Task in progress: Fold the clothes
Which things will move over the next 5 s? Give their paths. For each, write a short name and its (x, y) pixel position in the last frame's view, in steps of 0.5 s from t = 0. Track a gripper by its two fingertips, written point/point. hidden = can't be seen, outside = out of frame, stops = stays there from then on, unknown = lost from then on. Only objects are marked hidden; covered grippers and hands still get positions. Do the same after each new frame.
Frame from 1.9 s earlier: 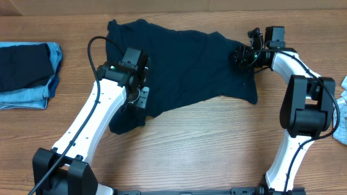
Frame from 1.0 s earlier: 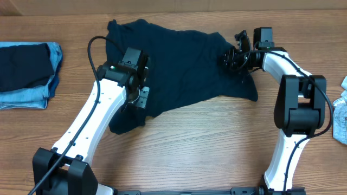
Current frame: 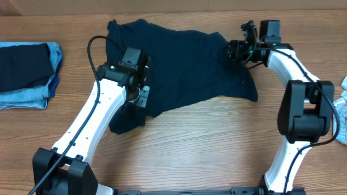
dark navy T-shirt: (169, 70) (169, 70) (169, 70) (169, 70) (169, 71) (173, 72) (179, 74) stops
robot's left gripper: (133, 100)/(135, 100) (133, 99)/(135, 99) (133, 98)/(136, 98) (133, 97)/(137, 98) (133, 95)/(139, 96) (131, 95)/(140, 96) (131, 92)/(142, 95) (130, 92)/(143, 94) (130, 92)/(143, 94) (129, 95)/(143, 97) (147, 113)/(161, 116)
robot's right gripper: (223, 49)/(234, 51) (222, 63)/(233, 67) (223, 73)/(233, 77) (223, 79)/(233, 84) (216, 83)/(226, 89) (249, 89)/(261, 96) (249, 84)/(261, 91) (256, 86)/(258, 87) (264, 78)/(264, 78) (273, 80)/(273, 80) (273, 79)/(273, 79)

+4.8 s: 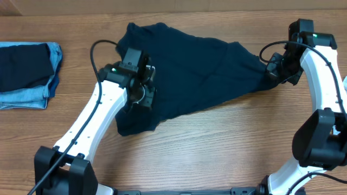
robot's left gripper: (139, 101)/(153, 103) (150, 117)/(163, 122) (152, 123)/(152, 123) (144, 111)/(144, 111) (138, 114)/(138, 114) stops
robot's right gripper: (273, 79)/(273, 79) (273, 78)/(273, 78) (273, 77)/(273, 78) (276, 81)/(278, 82) (270, 86)/(281, 91) (258, 85)/(270, 91) (252, 97)/(261, 101) (255, 95)/(258, 96) (254, 81)/(266, 86) (250, 79)/(261, 85) (250, 87)/(260, 92)

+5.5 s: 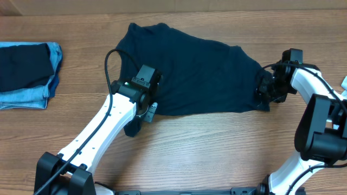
robot's right gripper: (256, 92)/(266, 97) (255, 97)/(260, 100) (259, 90)/(262, 92) (261, 95)/(261, 95) (276, 93)/(276, 93) (275, 88)/(282, 92) (273, 93)/(284, 99) (263, 102)/(271, 107) (254, 101)/(262, 106) (252, 105)/(259, 109) (252, 101)/(259, 106)

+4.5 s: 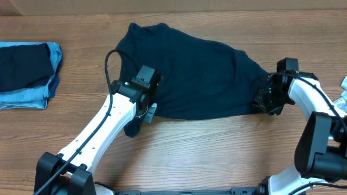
dark navy T-shirt: (185, 79) (185, 79) (185, 79) (185, 79) (185, 80) (187, 83) (188, 87) (189, 90) (189, 90) (190, 91) (196, 91)
robot's left gripper: (138, 113)/(139, 113) (138, 114)/(139, 114) (137, 114)/(138, 115) (137, 115)/(138, 115) (137, 116)/(137, 116) (132, 119)/(132, 119) stops
robot's right gripper: (252, 105)/(259, 109) (252, 101)/(259, 106) (251, 103)/(258, 108) (255, 106)/(255, 106) (261, 105)/(261, 105) (271, 113)/(271, 113) (267, 120)/(275, 126) (266, 102)/(272, 107) (248, 91)/(257, 97) (256, 95)/(256, 95) (275, 82)/(287, 92)

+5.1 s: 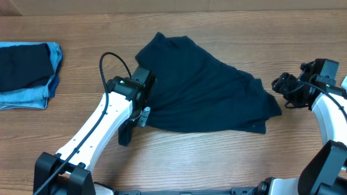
dark navy T-shirt: (197, 92) (196, 92) (196, 92) (196, 90) (196, 88) (192, 82) stops
robot's left gripper: (130, 120)/(131, 120) (130, 120)/(131, 121) (130, 119)/(131, 120) (132, 119)/(132, 119) (136, 100)/(136, 100) (128, 75)/(129, 75) (127, 77)/(127, 77) stops
robot's right gripper: (273, 85)/(286, 96) (264, 113)/(273, 122) (262, 107)/(267, 112) (247, 108)/(253, 113) (245, 111)/(252, 117) (248, 114)/(255, 119) (240, 121)/(250, 127) (239, 120)/(247, 125) (236, 125)/(246, 131) (240, 124)/(241, 126) (245, 116)/(245, 116)

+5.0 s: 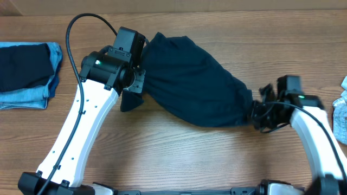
dark navy T-shirt: (190, 83) (185, 79) (174, 79) (173, 79) (172, 80) (172, 80) (172, 81) (182, 82) (179, 83) (178, 84) (179, 85)
robot's left gripper: (126, 79)/(126, 79) (123, 79)/(123, 79) (107, 78)/(108, 78) stops
robot's right gripper: (245, 116)/(245, 116) (268, 98)/(268, 98) (259, 97)/(259, 97) (248, 94)/(259, 100) (240, 93)/(251, 99) (233, 97)/(241, 102) (236, 103)/(236, 103) (274, 104)/(274, 104) (265, 98)/(265, 98) (252, 115)/(252, 115) (246, 111)/(257, 118)

